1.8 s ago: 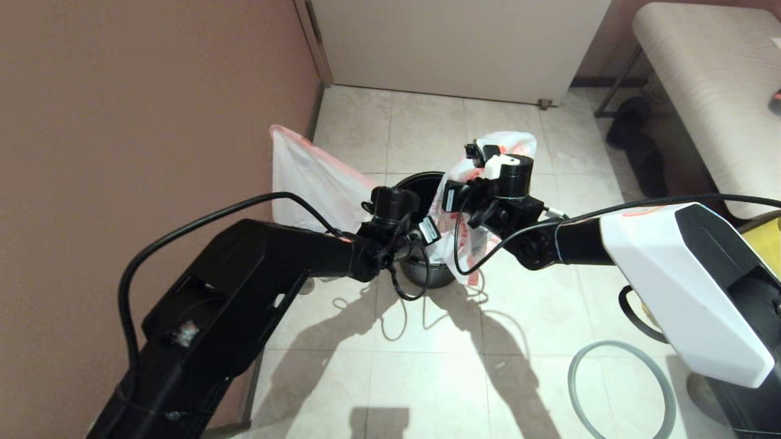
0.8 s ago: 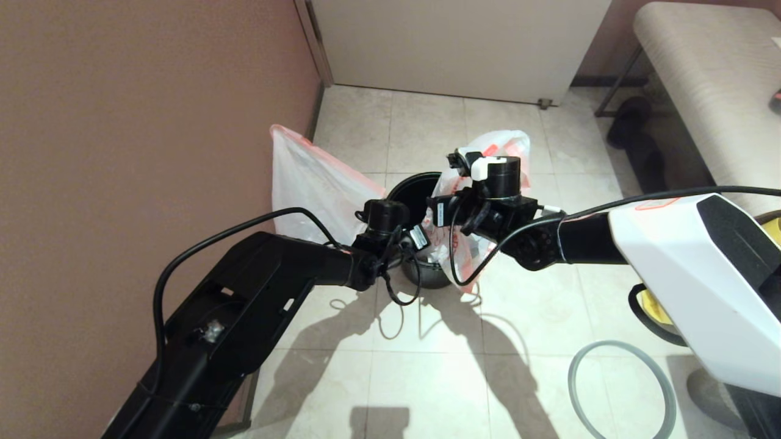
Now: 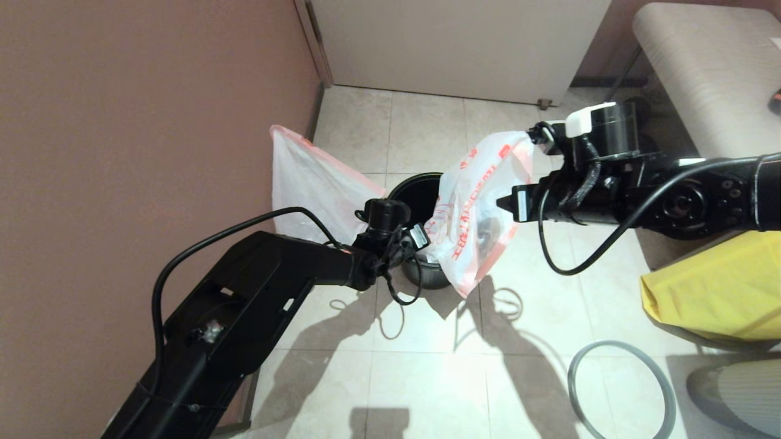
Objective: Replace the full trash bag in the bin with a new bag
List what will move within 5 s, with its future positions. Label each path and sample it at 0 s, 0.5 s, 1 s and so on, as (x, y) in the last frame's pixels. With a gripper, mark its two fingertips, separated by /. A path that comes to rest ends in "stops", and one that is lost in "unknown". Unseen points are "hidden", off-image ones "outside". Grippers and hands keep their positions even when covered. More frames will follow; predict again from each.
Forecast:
white trash bag with red print: (476, 213) (476, 213) (475, 213) (474, 213) (472, 215) (469, 216) (459, 218) (436, 224) (452, 226) (460, 226) (455, 231)
black round trash bin: (427, 229) (427, 229) (427, 229) (427, 229) (427, 229) (427, 229) (423, 236) (414, 256) (436, 257) stops
robot's left gripper: (416, 236)/(416, 236) (414, 226)/(415, 226) (405, 201)/(405, 201) (393, 175)/(394, 175) (389, 167)/(390, 167) (386, 164)/(387, 164) (386, 163)/(386, 163) (384, 159)/(385, 159) (385, 158)/(386, 158) (411, 175)/(412, 175) (437, 168)/(438, 168)
robot's right gripper: (500, 200)/(536, 197) (551, 201)/(552, 201) (522, 223)/(526, 223) (491, 230)/(519, 230) (467, 227)/(504, 233) (453, 236)/(492, 246) (457, 244)/(482, 249) (473, 248)/(478, 250) (498, 240)/(504, 240) (502, 244)/(507, 244) (497, 253)/(503, 253)

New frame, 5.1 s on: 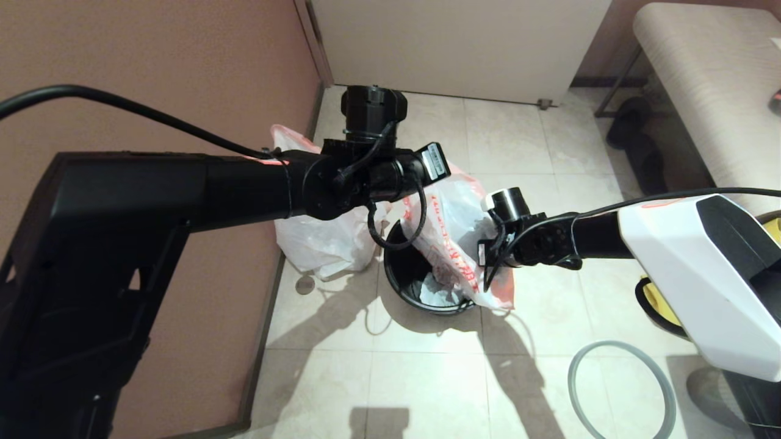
white trash bag with red print: (454, 232) (448, 237) (441, 246) (436, 254) (434, 258) (434, 259) (437, 260) (446, 263) (447, 271) (442, 274) (443, 264)
black round trash bin: (436, 260) (425, 264) (419, 272) (415, 280) (417, 282) (424, 277) (433, 273) (445, 271) (447, 271) (447, 262) (449, 254)
robot's left gripper: (438, 171)/(439, 171) (442, 224)/(443, 224) (442, 230)/(443, 230) (424, 208)/(425, 208) (386, 220)/(387, 220) (379, 238)/(380, 238) (369, 267)/(369, 267) (374, 291)/(375, 290) (388, 323)/(388, 322) (378, 338)/(378, 338) (366, 290)/(367, 290)
robot's right gripper: (496, 253)/(501, 253) (483, 255)/(488, 255) (481, 258)/(487, 258) (471, 271)/(476, 271) (474, 266)/(480, 266) (481, 263)/(486, 263) (489, 259)/(495, 259) (500, 252)/(506, 252) stops

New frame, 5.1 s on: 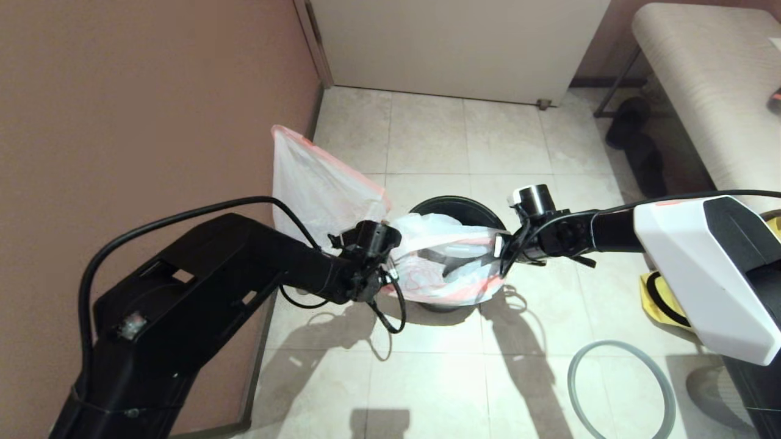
white trash bag with red print: (444, 260) (441, 259) (437, 273) (432, 305) (428, 311) (427, 313) (428, 312) stops
black round trash bin: (449, 254) (447, 256) (441, 267) (433, 294) (431, 300) stops
robot's left gripper: (371, 274)/(371, 274) (379, 240)/(379, 239) (380, 243)/(380, 243) (370, 259)/(370, 258) (366, 274)/(367, 273) (375, 311)/(376, 311) (386, 272)/(387, 271) (385, 248)/(386, 247) stops
robot's right gripper: (503, 252)/(508, 253) (498, 256)/(503, 257) (493, 264)/(498, 265) (488, 286)/(493, 286) (484, 286)/(489, 286) (483, 287)/(488, 287) (482, 288)/(487, 288) (481, 290)/(485, 289) (479, 291)/(484, 290) (478, 290)/(482, 290) (471, 291)/(485, 289)

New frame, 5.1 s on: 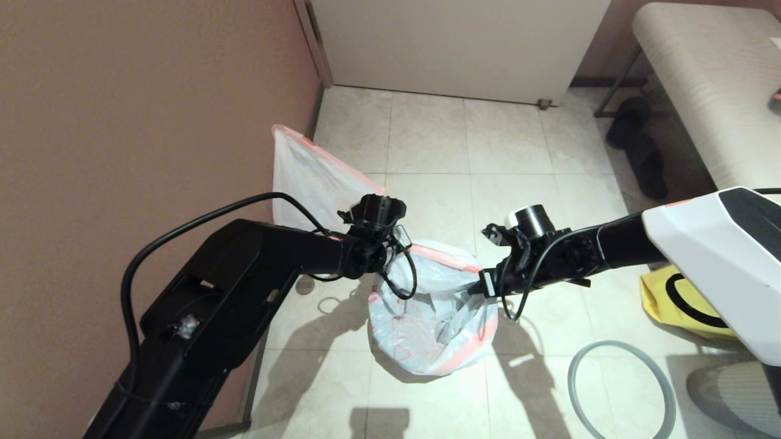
robot's right gripper: (469, 290)/(489, 287) (471, 284)/(504, 278) (469, 268)/(470, 268) (455, 276)/(455, 275) (456, 265)/(457, 265) (459, 249)/(460, 249) (463, 246)/(463, 246) (478, 248)/(478, 248) (480, 245)/(481, 245) (484, 267)/(485, 267) (476, 325)/(477, 325)

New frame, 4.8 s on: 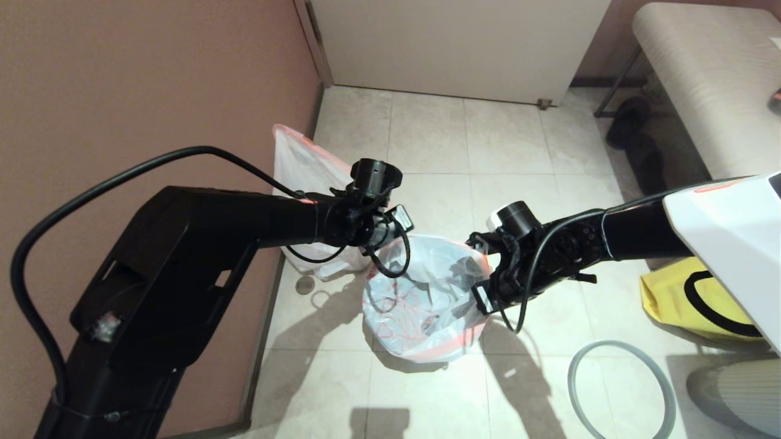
robot's left gripper: (393, 232)/(393, 231) (383, 219)/(384, 219) (382, 217)/(383, 216) (382, 216)/(383, 216) (382, 216)/(383, 215) (382, 216)/(383, 215) (380, 213)/(381, 213) (379, 213)/(380, 212) (379, 213)/(379, 212) (384, 250)/(385, 249) (378, 212)/(379, 212)
robot's right gripper: (481, 304)/(482, 304) (466, 339)/(467, 339) (456, 330)/(457, 330) (459, 341)/(459, 340) (456, 330)/(457, 330) (454, 330)/(454, 330) (459, 349)/(460, 348) (457, 348)/(458, 347) (457, 344)/(458, 344) (458, 353)/(459, 353) (462, 357)/(463, 357)

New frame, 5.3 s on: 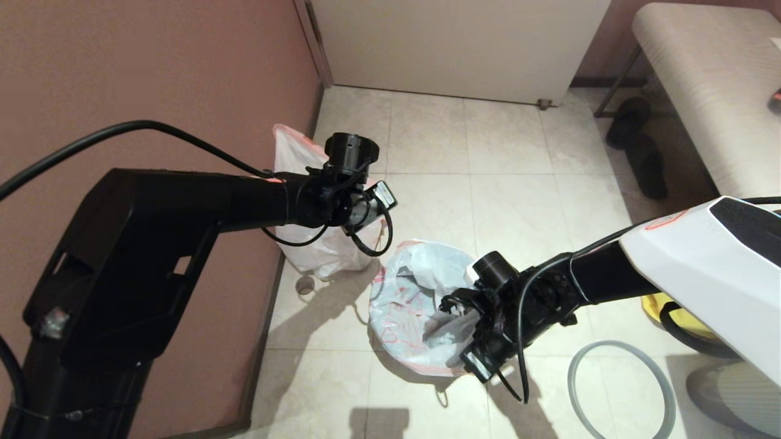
white trash bag with red print: (430, 306) (430, 306) (430, 306) (430, 306) (430, 306) (428, 303) (423, 292) (413, 278) (418, 277) (424, 277) (430, 277)
black round trash bin: (430, 306) (430, 306) (430, 306) (430, 306) (430, 306) (428, 303) (423, 293) (413, 279) (418, 278) (424, 278) (430, 278)
robot's left gripper: (378, 210)/(378, 209) (377, 209)/(378, 208) (378, 209)/(379, 209) (378, 209)/(378, 209) (377, 209)/(378, 208) (377, 209)/(377, 208) (377, 209)/(378, 208) (377, 208)/(378, 208) (378, 207)/(378, 207) (378, 208)/(379, 207) (408, 231)/(409, 231)
robot's right gripper: (468, 366)/(469, 366) (468, 370)/(469, 370) (465, 358)/(466, 357) (465, 361)/(466, 361) (466, 367)/(467, 366) (469, 363)/(470, 362) (461, 342)/(462, 342) (450, 315)/(451, 315) (458, 310)/(459, 310) (481, 312)/(482, 312) (490, 269)/(491, 269)

